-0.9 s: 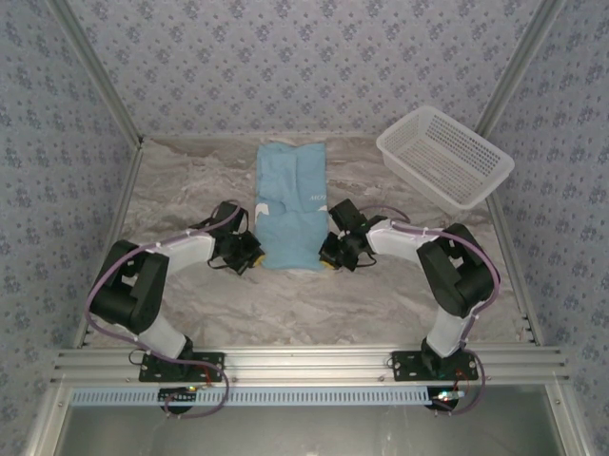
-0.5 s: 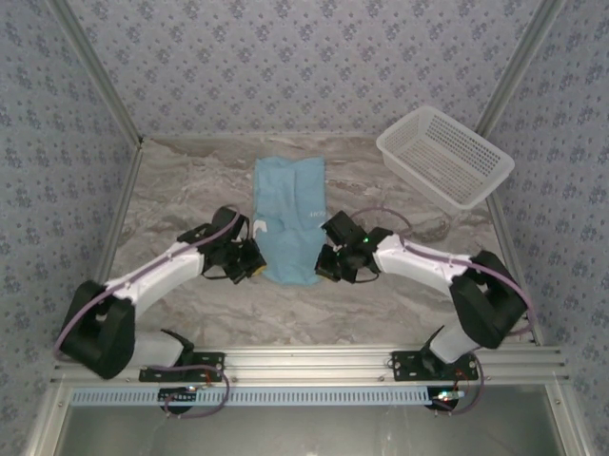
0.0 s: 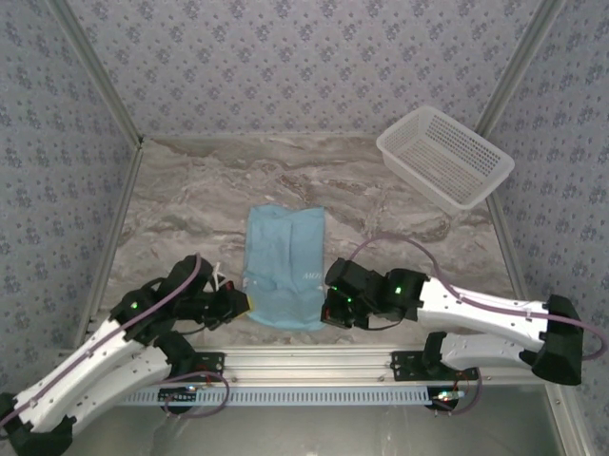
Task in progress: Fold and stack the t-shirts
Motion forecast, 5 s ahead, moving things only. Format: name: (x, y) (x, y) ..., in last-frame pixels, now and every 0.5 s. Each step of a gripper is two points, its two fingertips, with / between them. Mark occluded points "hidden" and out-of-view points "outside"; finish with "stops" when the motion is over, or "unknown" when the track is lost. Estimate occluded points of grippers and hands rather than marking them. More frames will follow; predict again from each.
light blue t-shirt: (285, 267) (283, 261) (281, 257) (280, 254) (280, 252) (280, 251) (279, 247) (271, 228) (264, 210) (231, 184) (199, 166)
robot's left gripper: (251, 307)/(251, 307) (250, 276)/(250, 276) (250, 226)/(258, 213) (245, 252)/(249, 247) (247, 271)/(250, 267) (231, 276)/(238, 269) (264, 291)/(276, 276) (283, 298)/(289, 282) (289, 259)/(289, 256) (243, 205)/(243, 204) (202, 194)/(202, 192)
robot's right gripper: (325, 318)/(325, 318) (324, 269)/(325, 269) (314, 219)/(322, 229) (308, 223)/(316, 229) (301, 242)/(303, 243) (299, 235)/(304, 238) (317, 222)/(328, 230) (339, 245)/(349, 254) (344, 251)/(354, 259) (348, 249)/(358, 258) (352, 250)/(361, 260)

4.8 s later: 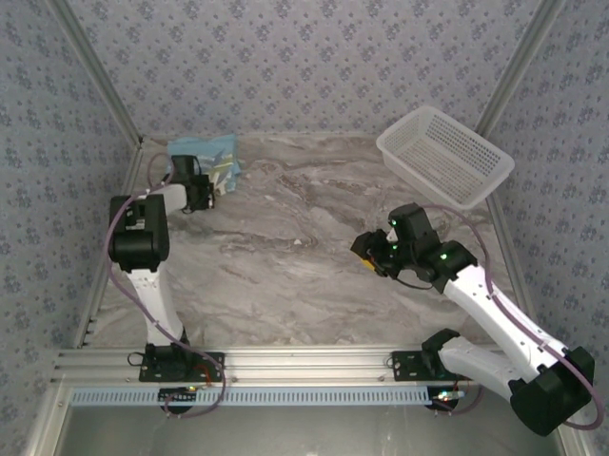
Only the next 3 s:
robot's left gripper: (213, 193)/(213, 192) (199, 199)/(201, 181) (171, 193)/(192, 166) (153, 259)/(186, 246) (158, 229)/(189, 220) (166, 220)/(198, 214) (171, 220)/(203, 216)
robot's right gripper: (353, 250)/(362, 259) (348, 244)/(358, 253) (372, 196)/(395, 215) (411, 247)/(446, 256) (413, 228)/(445, 234) (411, 214)/(444, 219) (408, 214)/(440, 217)

